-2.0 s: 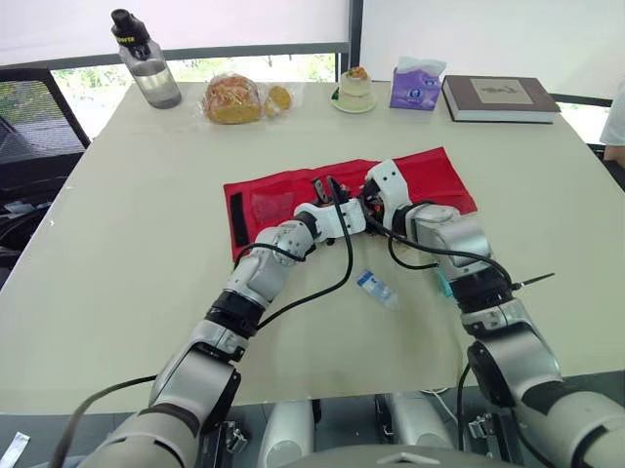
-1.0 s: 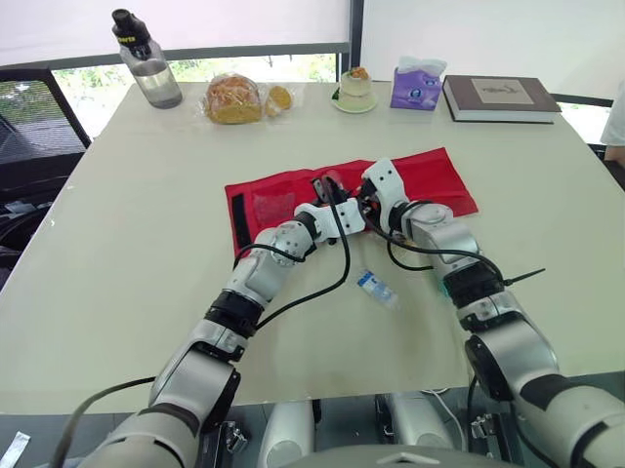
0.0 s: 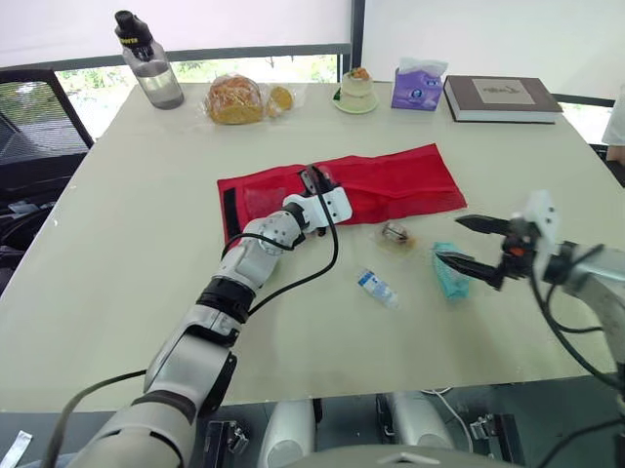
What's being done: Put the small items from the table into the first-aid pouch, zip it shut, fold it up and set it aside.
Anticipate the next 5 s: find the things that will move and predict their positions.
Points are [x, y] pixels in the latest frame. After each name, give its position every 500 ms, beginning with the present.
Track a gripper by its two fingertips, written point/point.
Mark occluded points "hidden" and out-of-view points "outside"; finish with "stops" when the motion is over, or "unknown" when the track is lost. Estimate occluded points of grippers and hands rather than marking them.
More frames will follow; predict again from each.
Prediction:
red first-aid pouch: [337, 192] [332, 191] [321, 189] [316, 192] [316, 194] [330, 197] [339, 199] stops
small blue and white bottle: [379, 290] [379, 290] [379, 290] [379, 290] [386, 280] [379, 226] [381, 210] [371, 207] [364, 211] [375, 210] [371, 206]
green ring zipper charm: hidden [258, 256] [248, 251] [240, 252] [238, 254] [243, 255] [246, 253] stops
left gripper: [336, 183]/[342, 192] [327, 185]/[333, 194] [317, 182]/[323, 191] [310, 185]/[315, 194] [310, 185]/[314, 194] [327, 184]/[331, 191] [339, 187]/[342, 193] [345, 188]/[347, 194] stops
right gripper: [455, 219]/[435, 254] [573, 212]/[557, 261] [531, 241]/[511, 292] [421, 265]/[400, 307] [394, 276]/[385, 288] [390, 223]/[382, 235] [385, 207]/[378, 216] [372, 201]/[365, 210] [366, 208]/[360, 217] [376, 206]/[369, 215] [368, 199]/[362, 208]

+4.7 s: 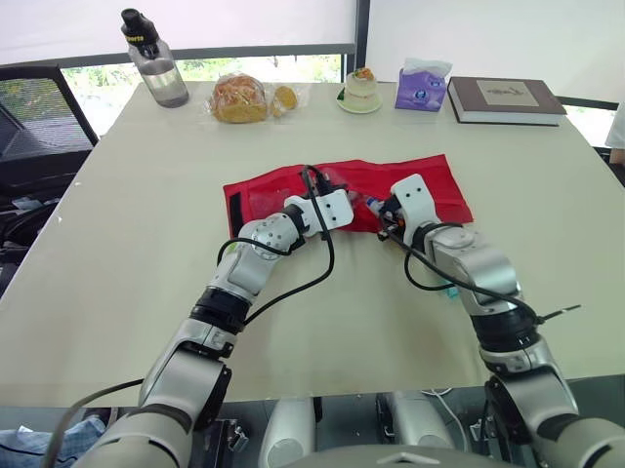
small blue and white bottle: [381, 210] [364, 204] [363, 204] [366, 205] [368, 207] [369, 209] hidden hidden hidden hidden hidden
right gripper: [381, 204]/[374, 214] [360, 196]/[354, 205] [359, 196]/[352, 208] [363, 199]/[356, 214] [373, 206]/[367, 219] [387, 216]/[383, 223] [348, 200]/[344, 206] [343, 193]/[340, 199] [355, 205]/[352, 210] [417, 219]/[415, 223] [515, 215]/[487, 252]

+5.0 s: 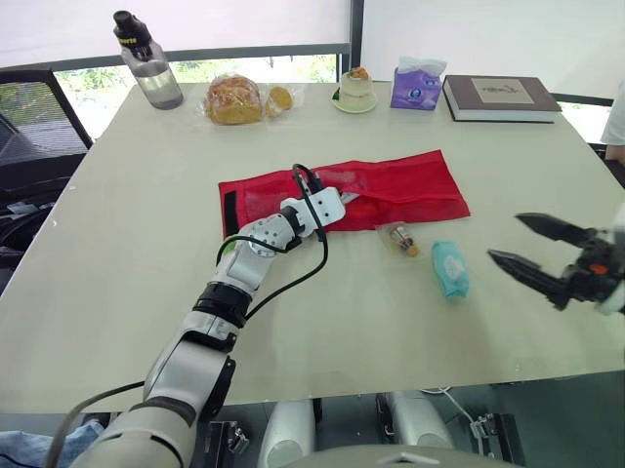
red first-aid pouch: [339, 195] [338, 193] [338, 193] [339, 193] [344, 195] [355, 202] [361, 207] [361, 209] [361, 210] [362, 212] [357, 212]
plastic-wrapped brown vial: [401, 240] [401, 240] [400, 241] [400, 242] [393, 231] [379, 219] [371, 215] [372, 215] [370, 215] [363, 216] [360, 215]
green ring zipper charm: [246, 248] [246, 246] [246, 245] [246, 245] [249, 245] [254, 249] [258, 253] [258, 254] [258, 254] [258, 256] [256, 260]
left gripper: [339, 190]/[341, 196] [338, 188]/[340, 194] [339, 189]/[341, 194] [340, 189]/[342, 195] [345, 190]/[347, 196] [353, 195]/[355, 200] [357, 200]/[359, 205] [356, 201]/[358, 207] [356, 202]/[358, 208] [357, 208]/[359, 213] [351, 208]/[353, 213]
right gripper: [515, 215]/[487, 252] [500, 242]/[473, 280] [459, 242]/[439, 267] [417, 242]/[406, 253] [402, 231]/[394, 241] [387, 217]/[379, 228] [381, 213]/[372, 227] [389, 216]/[377, 235] [388, 221]/[384, 227] [363, 214]/[360, 219] [381, 216]/[379, 220]

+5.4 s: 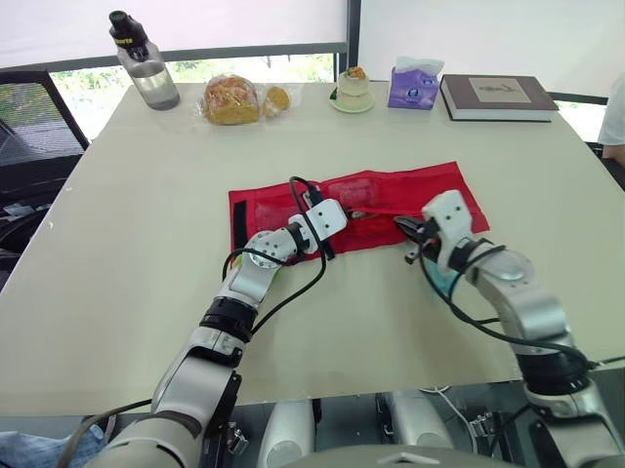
red first-aid pouch: [353, 213] [332, 212] [311, 211] [315, 211] [318, 211] [316, 209] [315, 209] [314, 210] [312, 211] [316, 212] [320, 214]
plastic-wrapped brown vial: [357, 214] [336, 214] [315, 214] hidden hidden hidden hidden hidden hidden hidden hidden
teal wipes packet: [445, 268] [445, 268] [445, 268] [451, 269] [451, 269] [451, 269] [451, 269] [452, 270] [452, 270] [452, 261] [448, 252]
green ring zipper charm: [254, 263] [238, 265] [223, 267] [229, 262] [229, 262] [229, 263] [226, 263] [221, 262] stops
left gripper: [347, 208]/[349, 213] [324, 207]/[326, 212] [302, 207]/[304, 212] [333, 174]/[345, 219] [393, 181]/[401, 227] [398, 194]/[403, 212] [399, 198]/[402, 205] [397, 198]/[400, 204] [394, 197]/[397, 203] [398, 200]/[401, 205] [402, 203]/[404, 208]
right gripper: [395, 216]/[394, 221] [462, 217]/[445, 237] [528, 217]/[496, 254] [520, 221]/[488, 260] [514, 217]/[481, 255] [519, 225]/[484, 259] [509, 238]/[473, 266] [488, 255]/[451, 274] [468, 271]/[430, 283] [467, 273]/[445, 282] [462, 273]/[455, 280]

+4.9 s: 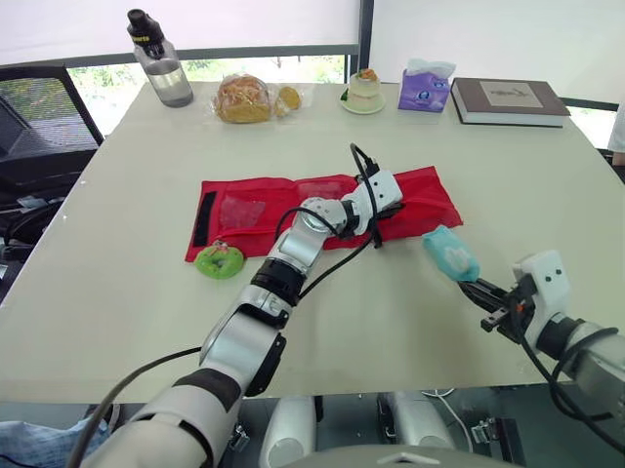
red first-aid pouch: [319, 214] [323, 215] [325, 215] [328, 217] [328, 217] [329, 217] [330, 217] [329, 217] [325, 217] [342, 220] [409, 232]
teal wipes packet: [451, 254] [436, 246] [426, 236] [419, 224] [415, 218] hidden hidden hidden hidden hidden hidden
green ring zipper charm: [220, 261] [222, 261] [223, 260] [224, 260] [225, 260] [225, 260] [225, 261] [224, 263] [220, 264] [231, 265] [279, 267]
left gripper: [401, 203]/[403, 208] [406, 205]/[408, 210] [409, 210]/[411, 216] [412, 215]/[414, 221] [412, 218]/[414, 223] [413, 218]/[415, 224] [416, 203]/[424, 227] [402, 187]/[415, 235] [334, 206]/[340, 253] [309, 216]/[316, 266] [309, 214]/[320, 263]
right gripper: [466, 275]/[458, 282] [449, 265]/[442, 272] [438, 253]/[431, 259] [430, 239]/[423, 247] [430, 239]/[425, 246] [426, 233]/[422, 239] [436, 233]/[430, 240] [457, 241]/[444, 250] [464, 237]/[436, 243] [459, 241]/[453, 245] [535, 249]/[526, 254]

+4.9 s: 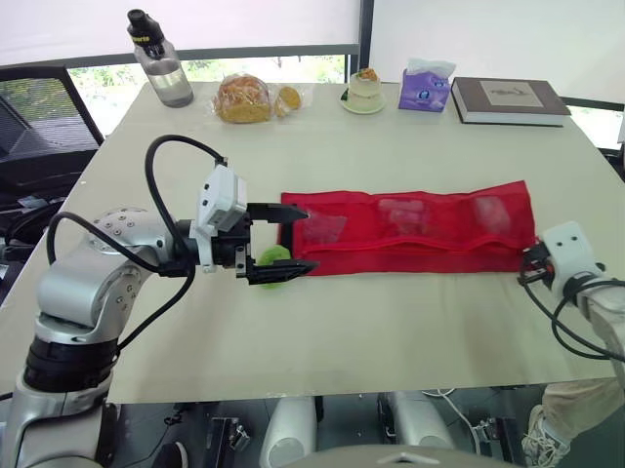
red first-aid pouch: [406, 232] [422, 234] [424, 234] [425, 235] [427, 235] [427, 236] [432, 237] stops
green ring zipper charm: [276, 266] [289, 269] [289, 269] [291, 269] [293, 269] [295, 272] [301, 274] [309, 275] [320, 267] [332, 253] [365, 241]
left gripper: [311, 214]/[320, 264] [303, 213]/[317, 258] [254, 214]/[281, 237] [278, 220]/[293, 234] [305, 227]/[307, 234] [313, 234]/[313, 240] [318, 235]/[318, 240] [324, 235]/[324, 240] stops
right gripper: [528, 248]/[523, 253] [560, 255]/[535, 262] [527, 235]/[490, 260] [497, 228]/[464, 264] [469, 223]/[439, 267] [451, 226]/[426, 274] [398, 230]/[380, 281] [336, 254]/[327, 304] [324, 265]/[318, 299] [340, 258]/[335, 269] [368, 250]/[363, 255]

